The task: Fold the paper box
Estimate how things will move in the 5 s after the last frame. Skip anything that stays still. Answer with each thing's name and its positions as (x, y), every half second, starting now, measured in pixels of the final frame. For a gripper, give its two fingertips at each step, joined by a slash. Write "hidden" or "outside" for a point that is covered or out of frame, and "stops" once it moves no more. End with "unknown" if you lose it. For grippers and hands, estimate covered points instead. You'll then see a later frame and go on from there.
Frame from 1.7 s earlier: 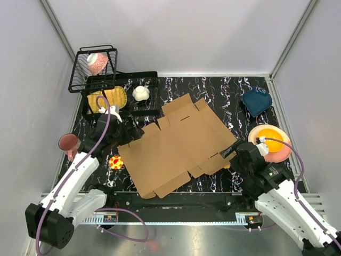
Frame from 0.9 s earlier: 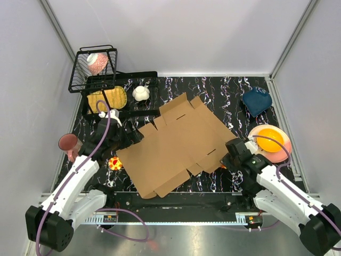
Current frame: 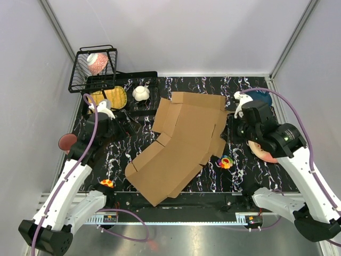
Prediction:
brown cardboard box: (180, 144) (172, 158) (172, 158) (172, 158) (172, 158) (182, 145) (177, 157) (175, 163) (174, 166) stops
robot's left gripper: (124, 131)/(139, 125) (125, 135)/(140, 129) (135, 125)/(151, 123) (140, 121)/(155, 123) (151, 122)/(154, 123) (153, 115)/(153, 115) (148, 123)/(148, 123) (137, 126)/(148, 128) (147, 121)/(157, 122) (156, 111)/(168, 111) (156, 117)/(168, 116)
robot's right gripper: (222, 135)/(225, 135) (219, 132)/(239, 129) (218, 126)/(237, 127) (216, 135)/(234, 135) (216, 138)/(234, 138) (217, 134)/(235, 134) (216, 138)/(234, 138) (213, 139)/(230, 139) (202, 127)/(218, 128) (197, 125)/(212, 126) (198, 125)/(213, 125)

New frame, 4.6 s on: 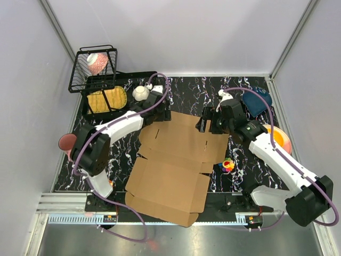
brown cardboard box: (174, 166) (174, 166) (174, 166) (174, 166) (176, 166) (181, 167) (186, 170) (185, 174) (188, 188) (187, 191) (184, 193)
robot's left gripper: (157, 116)/(169, 116) (157, 114)/(168, 113) (160, 114)/(168, 114) (151, 113)/(164, 111) (156, 116)/(163, 116) (163, 113)/(163, 113) (168, 116)/(168, 116) (160, 123)/(160, 123) (166, 134)/(166, 134) (165, 137)/(165, 137) (167, 139)/(167, 139)
robot's right gripper: (197, 126)/(212, 126) (198, 125)/(213, 125) (199, 127)/(213, 128) (199, 130)/(214, 130) (199, 130)/(214, 130) (199, 130)/(214, 131) (199, 132)/(214, 132) (201, 126)/(216, 125) (189, 129)/(201, 123) (184, 133)/(192, 126) (181, 135)/(188, 129)

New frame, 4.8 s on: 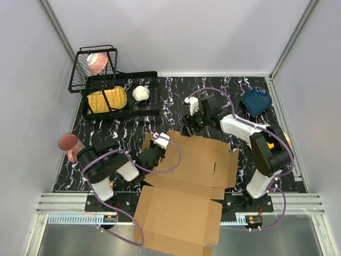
brown cardboard box: (185, 193) (183, 193) (181, 194) (180, 194) (180, 194) (180, 194) (180, 184) stops
robot's left gripper: (166, 138)/(166, 138) (166, 138)/(166, 138) (166, 138)/(166, 138) (166, 138)/(166, 138) (166, 138)/(166, 138) (166, 139)/(166, 139) (155, 126)/(169, 130) (145, 125)/(160, 126) (131, 134)/(148, 131) (144, 148)/(156, 148) (151, 155)/(155, 156)
robot's right gripper: (182, 133)/(190, 127) (182, 137)/(186, 133) (179, 142)/(182, 140) (180, 141)/(183, 138) (178, 136)/(180, 134) (179, 138)/(181, 136) (187, 131)/(187, 131) (192, 132)/(192, 132) (191, 134)/(191, 134) stops

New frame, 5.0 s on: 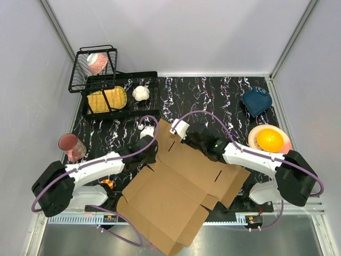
brown cardboard box: (180, 187) (181, 188) (182, 188) (181, 189) (180, 190) (180, 190) (183, 187) (185, 182) (188, 176) (190, 173) (191, 175)
robot's left gripper: (151, 155)/(155, 156) (162, 160)/(162, 160) (171, 169)/(171, 169) (157, 145)/(172, 148) (141, 131)/(155, 132) (145, 133)/(155, 135) (155, 131)/(156, 131) (159, 134)/(160, 135) (154, 134)/(159, 134) (153, 137)/(160, 139) (161, 141)/(163, 141)
robot's right gripper: (190, 135)/(190, 135) (190, 135)/(190, 135) (190, 136)/(190, 136) (190, 137)/(190, 137) (190, 138)/(190, 138) (188, 138)/(188, 138) (190, 134)/(190, 134) (187, 120)/(187, 120) (187, 130)/(187, 130) (186, 136)/(186, 136) (186, 138)/(186, 138)

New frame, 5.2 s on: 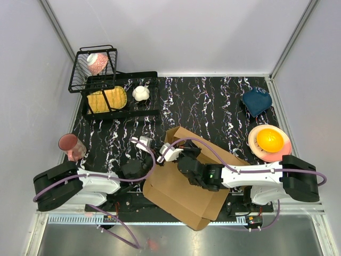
robot's left gripper: (169, 145)/(170, 145) (176, 150)/(176, 150) (175, 150)/(180, 153) (153, 144)/(159, 147) (159, 148)/(171, 153) (164, 143)/(178, 149) (169, 139)/(183, 145) (177, 135)/(184, 139) (180, 137)/(180, 137) (174, 132)/(184, 137) (180, 135)/(180, 135)

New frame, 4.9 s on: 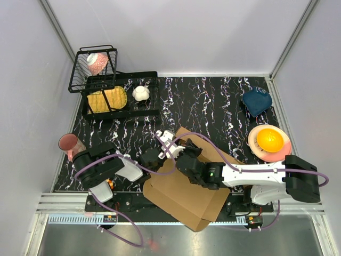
brown cardboard box: (192, 177) (191, 175) (190, 171) (189, 168) (187, 167) (187, 164) (186, 162) (186, 163) (185, 164) stops
robot's left gripper: (180, 135)/(180, 135) (176, 132)/(176, 132) (174, 130)/(174, 130) (165, 127)/(165, 127) (161, 131)/(161, 131) (160, 128)/(160, 128) (155, 130)/(155, 130) stops
robot's right gripper: (188, 139)/(188, 139) (182, 148)/(190, 137) (189, 147)/(201, 134) (201, 134)/(212, 129) (214, 128)/(228, 128) (221, 138)/(232, 140) (220, 154)/(226, 156) (220, 152)/(226, 156) (216, 150)/(218, 150) (207, 151)/(210, 151) (211, 135)/(222, 137)

